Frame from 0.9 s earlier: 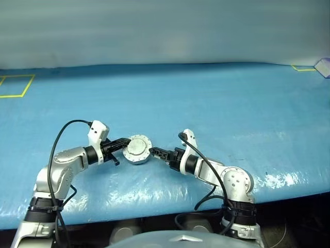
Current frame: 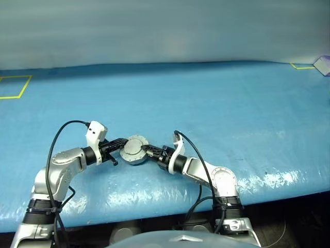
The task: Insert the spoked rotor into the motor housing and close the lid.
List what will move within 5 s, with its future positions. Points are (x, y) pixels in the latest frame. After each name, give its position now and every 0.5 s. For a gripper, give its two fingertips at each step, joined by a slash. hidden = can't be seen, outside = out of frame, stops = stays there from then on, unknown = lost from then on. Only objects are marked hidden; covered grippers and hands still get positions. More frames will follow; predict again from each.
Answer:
round gray motor housing: (134, 150) (133, 151) (139, 144) (139, 126) (130, 126) (122, 136) (122, 135) (121, 110) (122, 99) (114, 103) (114, 105)
left gripper: (128, 139)/(126, 144) (128, 139)/(125, 144) (114, 128)/(113, 134) (121, 132)/(122, 139) (127, 130)/(131, 143) (124, 127)/(128, 144) (123, 126)/(125, 141) (123, 103)/(124, 115) (125, 93)/(125, 103) (117, 100)/(116, 109) (116, 134)/(103, 134)
right gripper: (141, 147)/(145, 153) (140, 150)/(144, 156) (147, 141)/(150, 147) (148, 125)/(150, 132) (141, 125)/(144, 133) (134, 135)/(138, 142) (137, 139)/(142, 142) (138, 155)/(153, 141) (140, 156)/(156, 138) (139, 158)/(155, 139) (149, 148)/(166, 134)

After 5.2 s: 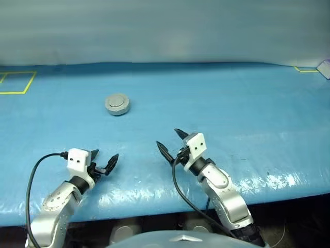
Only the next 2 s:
left gripper: (118, 153)/(98, 149) (121, 149)/(97, 143) (121, 147)/(97, 141) (121, 145)/(97, 139) (121, 143)/(97, 137)
right gripper: (156, 141)/(174, 129) (170, 141)/(190, 132) stops

